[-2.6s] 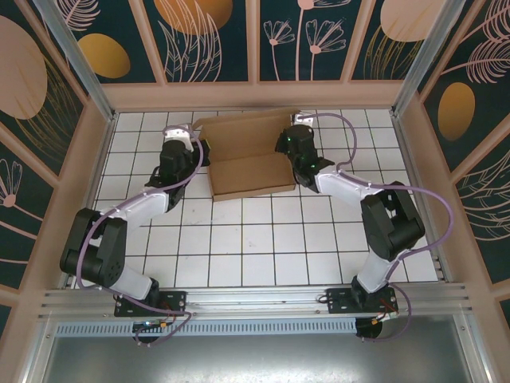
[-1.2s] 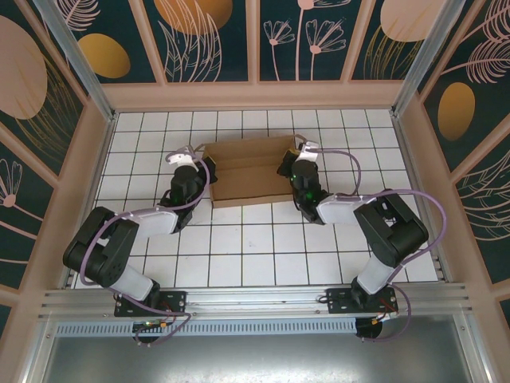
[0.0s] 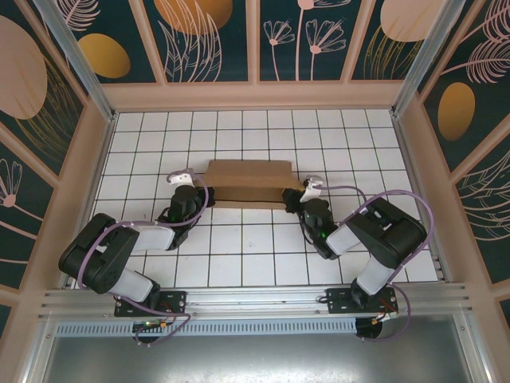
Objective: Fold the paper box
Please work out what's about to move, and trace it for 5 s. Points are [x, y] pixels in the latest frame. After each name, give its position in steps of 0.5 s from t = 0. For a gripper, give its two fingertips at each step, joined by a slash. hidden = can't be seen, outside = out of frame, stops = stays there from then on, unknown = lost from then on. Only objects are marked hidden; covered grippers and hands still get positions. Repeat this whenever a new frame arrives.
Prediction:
brown cardboard box: [250, 184] [250, 184] [250, 184] [249, 179] [249, 175] [248, 176] [247, 176] [249, 177] [253, 178] [256, 179] [259, 177]
robot's left gripper: [207, 184]/[209, 183] [207, 188]/[209, 188] [209, 188]/[212, 187] [205, 188]/[220, 185] [196, 193]/[213, 187] [191, 155]/[216, 150] [203, 155]/[222, 151] [215, 163]/[229, 158] [217, 175]/[227, 168] [204, 173]/[217, 167] [208, 173]/[220, 169]
robot's right gripper: [288, 184]/[293, 184] [297, 193]/[306, 192] [305, 173]/[310, 172] [274, 171]/[274, 171] [275, 174]/[276, 174] [271, 183]/[272, 183] [271, 183]/[272, 182] [274, 180]/[275, 180] [276, 182]/[277, 182] [274, 183]/[281, 181] [299, 159]/[308, 160]

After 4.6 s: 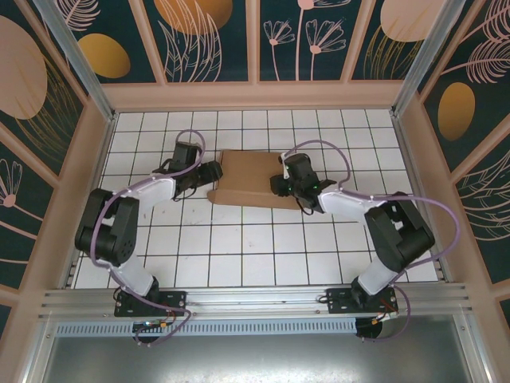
robot's left gripper: [205, 176]/[218, 171] [208, 173]/[220, 169] [211, 170]/[218, 168] [213, 168]/[219, 166] [209, 167]/[214, 165] [207, 166]/[213, 163] [190, 163]/[202, 151] [223, 196]/[234, 182] [226, 200]/[237, 187] [229, 190]/[237, 180] [217, 178]/[232, 170]
robot's right gripper: [274, 181]/[283, 179] [298, 160]/[311, 163] [299, 165]/[312, 173] [292, 172]/[305, 181] [290, 169]/[301, 179] [282, 176]/[288, 183] [284, 186]/[288, 193] [281, 186]/[285, 193] [279, 187]/[284, 194] [275, 187]/[277, 195] [278, 179]/[280, 188]

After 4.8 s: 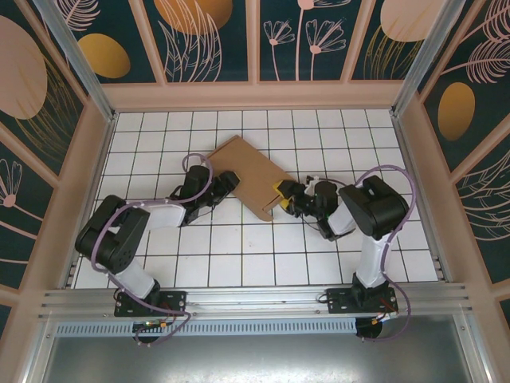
brown cardboard box: [247, 177] [249, 173] [248, 171] [247, 169] [245, 166] [243, 165] [242, 167] [240, 169] [241, 173] [240, 176] [238, 177]
robot's left gripper: [227, 188]/[237, 179] [214, 159]/[233, 161] [231, 180]/[239, 200] [228, 179]/[227, 198] [227, 172]/[227, 185] [226, 168]/[226, 182] [224, 171]/[224, 185] [222, 171]/[221, 185] [218, 170]/[219, 188] [225, 177]/[224, 195] [227, 177]/[226, 187]
robot's right gripper: [275, 186]/[277, 195] [282, 177]/[284, 186] [283, 177]/[285, 186] [282, 176]/[283, 185] [281, 175]/[281, 184] [279, 176]/[279, 186] [279, 178]/[279, 188] [278, 168]/[279, 178] [280, 174]/[283, 184] [278, 176]/[281, 186] [276, 178]/[279, 188]

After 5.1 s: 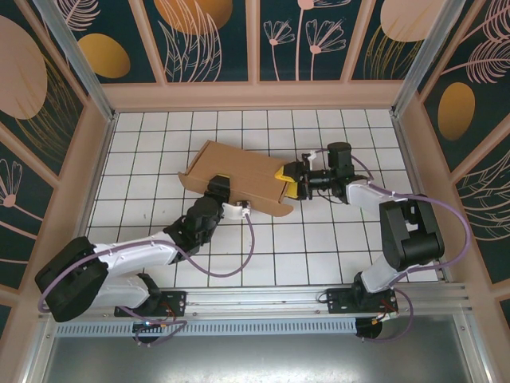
brown cardboard box: [237, 177] [243, 181] [252, 192] [256, 204] [257, 210] stops
robot's left gripper: [226, 177]/[226, 187] [228, 177]/[227, 189] [242, 190]/[241, 206] [247, 198]/[248, 218] [250, 186]/[253, 216] [248, 177]/[252, 208] [237, 143]/[255, 173] [248, 166]/[248, 166] [245, 182]/[245, 182] [245, 185]/[245, 185] [246, 186]/[247, 186]
robot's right gripper: [276, 177]/[279, 188] [306, 165]/[312, 178] [294, 178]/[302, 187] [275, 191]/[283, 199] [280, 186]/[288, 195] [287, 178]/[297, 188] [312, 162]/[322, 172] [315, 155]/[318, 156] [295, 165]/[298, 166] [284, 175]/[289, 175] [300, 182]/[314, 185]

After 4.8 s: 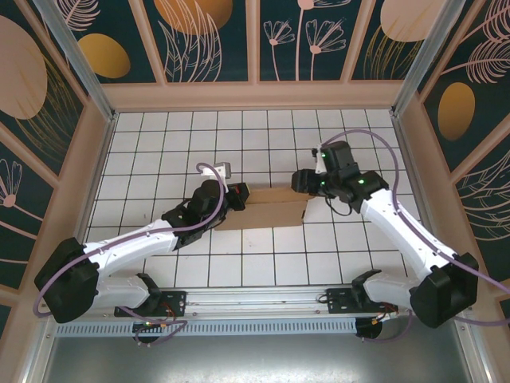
robot's left gripper: [246, 186]/[246, 186] [247, 187]/[247, 187] [246, 186]/[246, 186] [248, 187]/[248, 187] [249, 187]/[249, 187] [248, 188]/[249, 188] [201, 175]/[201, 175] [196, 195]/[196, 195] [203, 195]/[203, 195] [198, 186]/[198, 185] [181, 166]/[204, 168]
robot's right gripper: [294, 182]/[308, 183] [298, 191]/[311, 194] [293, 193]/[300, 196] [293, 176]/[305, 175] [271, 201]/[284, 195] [275, 202]/[286, 198] [275, 203]/[286, 199] [275, 203]/[285, 199] [275, 203]/[285, 199] [274, 199]/[286, 195] [291, 175]/[307, 168]

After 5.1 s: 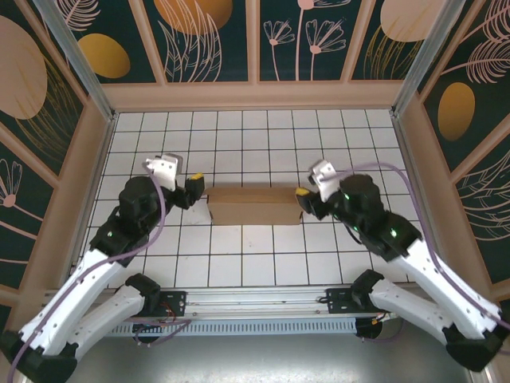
brown cardboard box: [255, 206] [255, 206] [255, 206] [256, 206] [257, 205] [257, 204] [257, 204] [258, 201] [259, 192] [260, 188] [261, 182]
robot's left gripper: [179, 167]/[200, 173] [192, 186]/[205, 203] [192, 187]/[201, 201] [202, 192]/[203, 194] [203, 191]/[203, 192] [203, 189]/[204, 190] [204, 190]/[204, 190] [204, 190]/[204, 190] [208, 182]/[208, 182] [211, 179]/[211, 179] [213, 172]/[214, 172]
robot's right gripper: [298, 189]/[311, 179] [295, 201]/[301, 186] [294, 201]/[300, 185] [298, 198]/[303, 184] [302, 194]/[307, 179] [309, 196]/[313, 181] [309, 199]/[312, 189] [310, 192]/[311, 191] [311, 181]/[311, 181] [308, 170]/[308, 170] [306, 161]/[306, 161]

